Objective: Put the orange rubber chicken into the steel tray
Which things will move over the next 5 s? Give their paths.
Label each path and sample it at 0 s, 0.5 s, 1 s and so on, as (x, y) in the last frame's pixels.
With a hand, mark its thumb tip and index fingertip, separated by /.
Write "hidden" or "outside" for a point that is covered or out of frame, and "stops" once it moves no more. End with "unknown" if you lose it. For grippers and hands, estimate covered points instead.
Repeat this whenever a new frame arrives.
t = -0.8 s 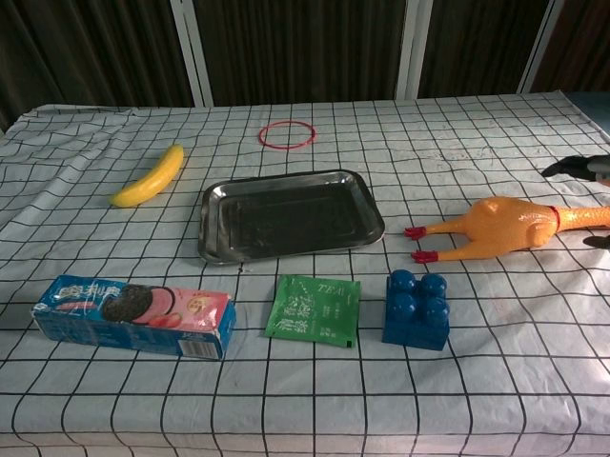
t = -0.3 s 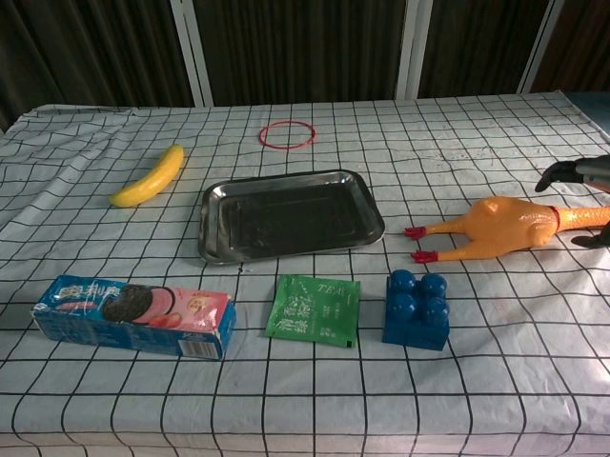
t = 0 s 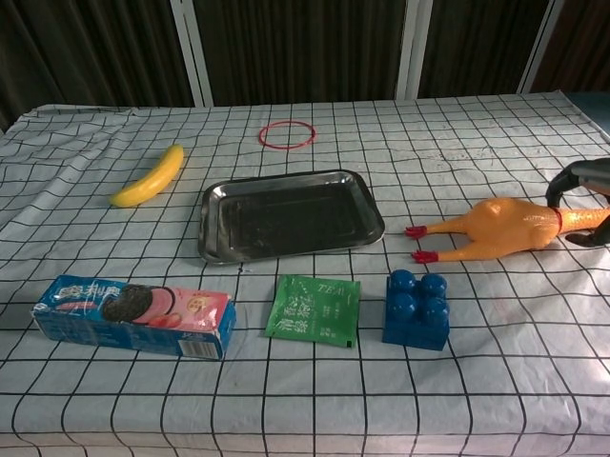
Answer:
orange rubber chicken: (527, 228) (521, 204) (492, 161) (395, 127) (267, 159) (227, 159) (225, 167) (232, 174) (246, 173) (252, 169) (240, 173)
left robot hand: outside outside outside outside (69, 201)/(97, 84) (110, 209)/(137, 104) (141, 214)/(160, 135) (163, 219)/(174, 156) (158, 229)/(190, 151) (148, 218)/(191, 135) (157, 214)/(181, 139)
right robot hand: (566, 237)/(553, 206) (559, 212)/(552, 185) (535, 169)/(533, 141) (445, 133)/(443, 101) (319, 155)/(313, 125) (278, 152)/(272, 122) (272, 153)/(267, 125) (276, 154)/(271, 127) (290, 153)/(282, 122) (297, 153)/(289, 120) (286, 159)/(281, 131)

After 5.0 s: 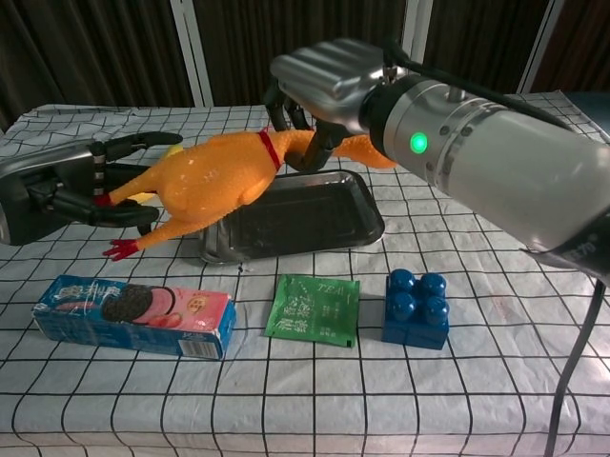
orange rubber chicken: (240, 173) (242, 169) (268, 153) (321, 132) (311, 152) (294, 188) (328, 201) (338, 200) (322, 203) (325, 207) (326, 208)
left robot hand: (157, 214)/(181, 139) (164, 199)/(166, 146) (154, 190)/(159, 131) (105, 181)/(118, 110) (68, 181)/(77, 105) (56, 183)/(63, 107) (54, 184)/(61, 109) (58, 181)/(64, 112) (53, 178)/(58, 113) (49, 174)/(55, 115) outside
right robot hand: (286, 159)/(281, 131) (292, 160)/(288, 133) (317, 150)/(314, 124) (367, 135)/(364, 110) (354, 159)/(352, 135) (338, 190)/(313, 144) (373, 197)/(336, 131) (381, 194)/(354, 120) (368, 202)/(339, 124) (380, 222)/(352, 150) (460, 181)/(424, 92)

